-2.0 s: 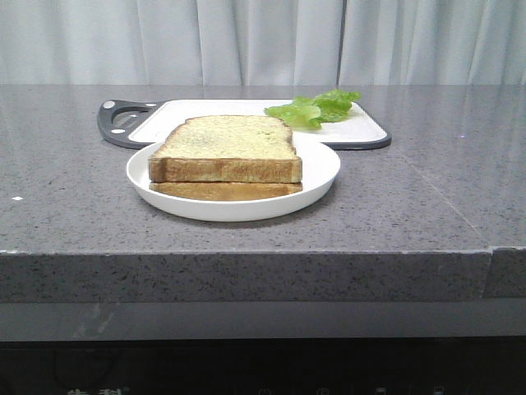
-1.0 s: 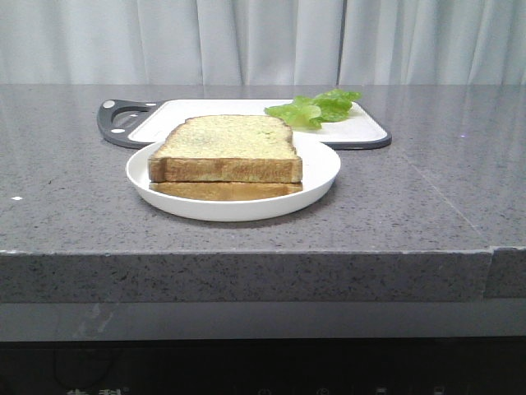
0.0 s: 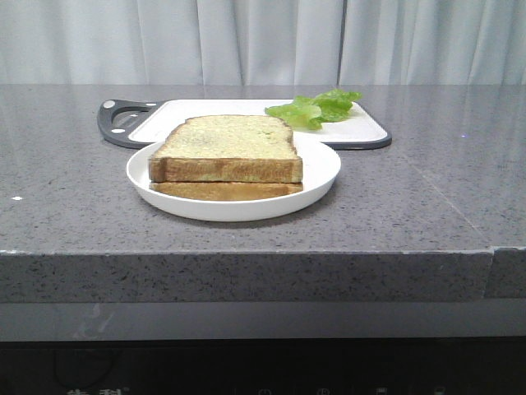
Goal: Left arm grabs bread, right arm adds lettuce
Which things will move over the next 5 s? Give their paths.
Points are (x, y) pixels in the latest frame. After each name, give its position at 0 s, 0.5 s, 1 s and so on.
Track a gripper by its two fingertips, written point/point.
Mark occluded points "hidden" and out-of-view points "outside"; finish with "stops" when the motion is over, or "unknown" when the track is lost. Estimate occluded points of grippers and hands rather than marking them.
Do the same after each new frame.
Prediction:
top bread slice: (226, 149) (226, 149) (226, 149) (226, 149) (226, 149) (214, 112) (200, 66) (153, 19) (51, 34) (26, 15) (25, 15)
robot's left gripper: outside outside outside (153, 104)/(180, 82) (177, 150)/(203, 130) (189, 139)/(193, 137) (186, 96)/(188, 95) outside outside outside outside
robot's right gripper: outside outside outside outside outside outside outside outside outside (398, 11)/(428, 34) (341, 68)/(369, 89)

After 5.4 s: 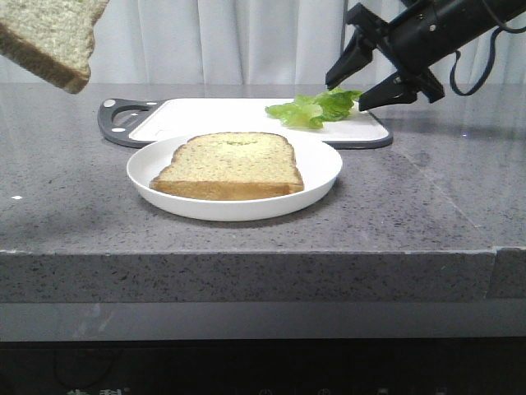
top bread slice: (25, 15) (22, 25) (19, 34) (18, 36) (18, 36) (17, 36) (84, 61) (168, 92) (234, 119) (227, 123) (220, 128)
green lettuce leaf: (314, 109) (301, 61) (288, 12) (271, 40) (253, 88) (235, 135) (233, 147) (235, 149) (237, 151) stops
robot's left gripper: outside outside outside outside outside outside outside (170, 31)/(171, 29) (192, 96)/(194, 94) (170, 112)/(195, 88) (25, 35)/(59, 20)
robot's right gripper: (329, 84)/(354, 105) (317, 87)/(324, 94) (314, 11)/(315, 12) outside (261, 63)/(262, 65) (255, 101)/(267, 120) (337, 83)/(359, 106) outside outside outside/(472, 2) outside

